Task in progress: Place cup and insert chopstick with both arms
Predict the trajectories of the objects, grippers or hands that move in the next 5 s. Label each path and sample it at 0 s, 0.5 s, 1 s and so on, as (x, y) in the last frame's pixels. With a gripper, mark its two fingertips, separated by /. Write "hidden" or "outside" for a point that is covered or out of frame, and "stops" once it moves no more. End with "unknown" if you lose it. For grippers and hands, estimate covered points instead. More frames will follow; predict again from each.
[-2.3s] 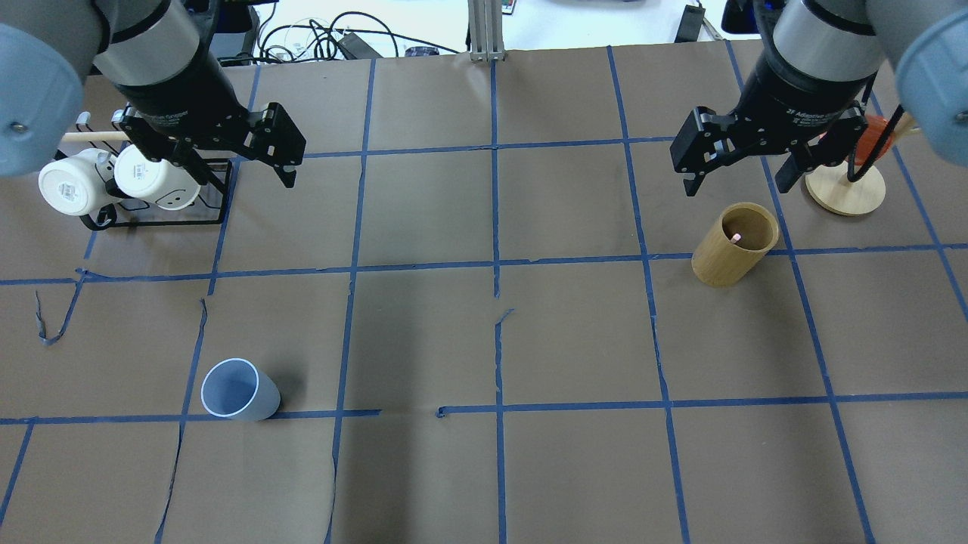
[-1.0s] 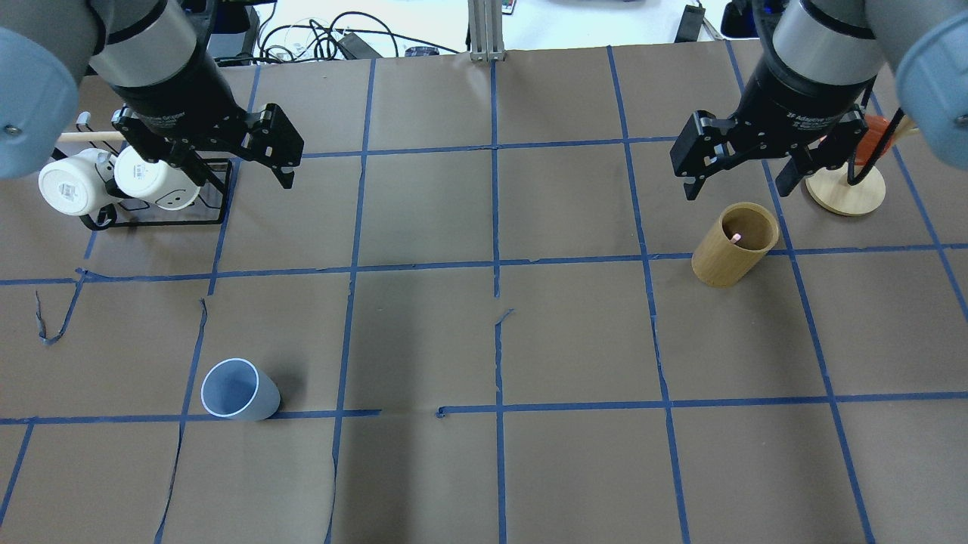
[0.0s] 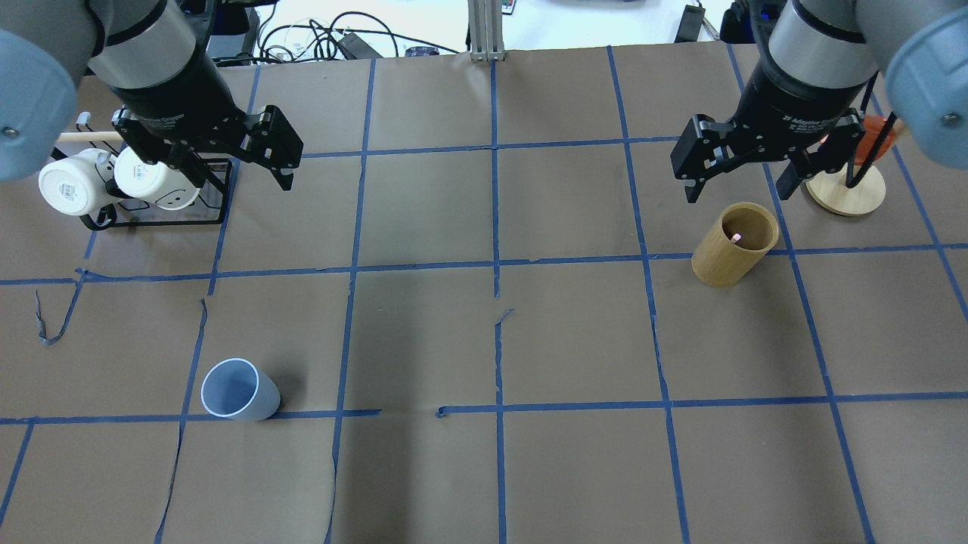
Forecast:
robot's left gripper: (207, 182)/(286, 183) (207, 182)/(286, 183) (207, 184)/(287, 185) (207, 184)/(287, 185) (208, 186)/(288, 187) (208, 187)/(288, 189) (208, 187)/(287, 189) (207, 188)/(287, 189) (207, 188)/(286, 189) (175, 194)/(252, 202) (152, 269)/(218, 275)
robot's right gripper: (693, 194)/(776, 192) (693, 198)/(776, 196) (694, 199)/(777, 197) (694, 200)/(777, 198) (694, 205)/(778, 203) (694, 207)/(777, 206) (693, 206)/(777, 208) (693, 206)/(777, 208) (702, 202)/(785, 206) (746, 200)/(822, 222) (716, 203)/(781, 234)

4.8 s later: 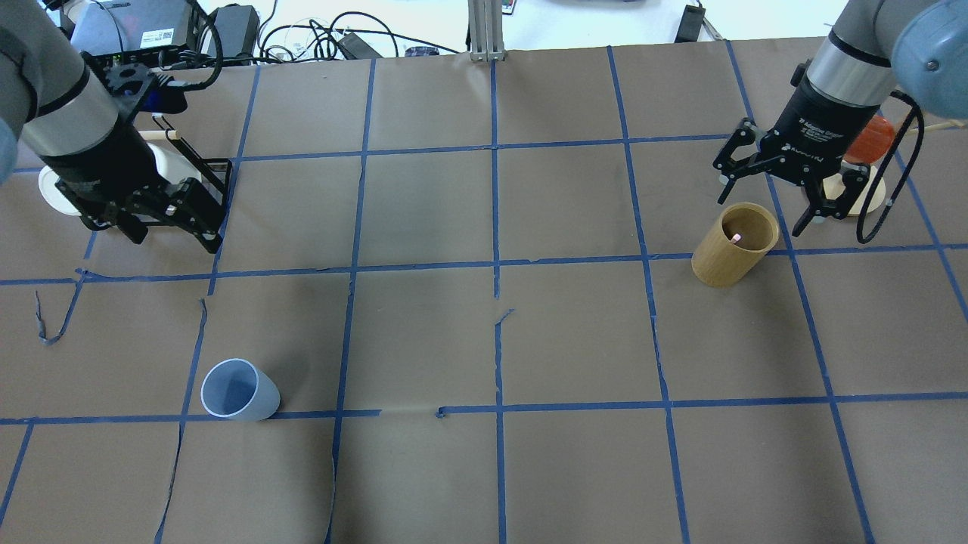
light blue cup: (240, 390) (240, 390) (240, 390) (240, 390) (235, 382) (268, 341) (324, 315) (385, 304) (446, 293) (482, 284) (490, 280)
pink chopstick: (726, 251) (726, 251) (726, 251) (726, 251) (726, 249) (730, 237) (740, 223) (752, 209) (765, 196) (764, 190) (743, 192)
robot's left gripper: (148, 235)/(218, 243) (178, 327)/(241, 329) (209, 372)/(267, 371) (240, 390)/(271, 390) (255, 385)/(258, 385) (273, 332)/(276, 331) (379, 305)/(382, 304) (454, 304)/(456, 303) (486, 280)/(488, 278) (499, 276)/(504, 274) (476, 250)/(521, 231)
robot's right gripper: (727, 200)/(795, 229) (708, 211)/(768, 242) (714, 231)/(753, 251) (718, 238)/(747, 253) (721, 237)/(734, 244) (728, 229)/(736, 233) (744, 210)/(751, 214) (764, 194)/(771, 197) (780, 180)/(788, 184) (771, 176)/(779, 180) (752, 176)/(760, 181)

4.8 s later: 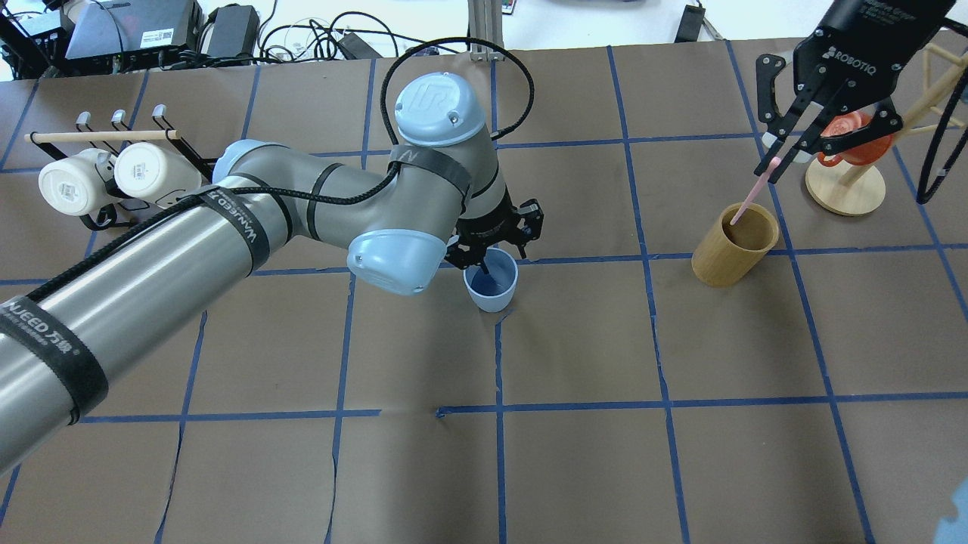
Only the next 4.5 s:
pink chopstick: (755, 190) (717, 195) (645, 197) (568, 202) (518, 213) (494, 224) (490, 227) (491, 236) stops
robot's left gripper: (492, 265)/(514, 256) (423, 203)/(485, 183) (279, 124)/(355, 121) (214, 149)/(288, 150) (199, 162)/(277, 166) (198, 170)/(277, 169) stops
robot's right gripper: (761, 176)/(769, 180) (727, 172)/(734, 178) (656, 165)/(661, 171) (561, 166)/(565, 172) (511, 171)/(514, 177) (484, 186)/(488, 192) (481, 187)/(485, 194) (477, 173)/(496, 208) (537, 159)/(584, 214) (624, 161)/(700, 188)

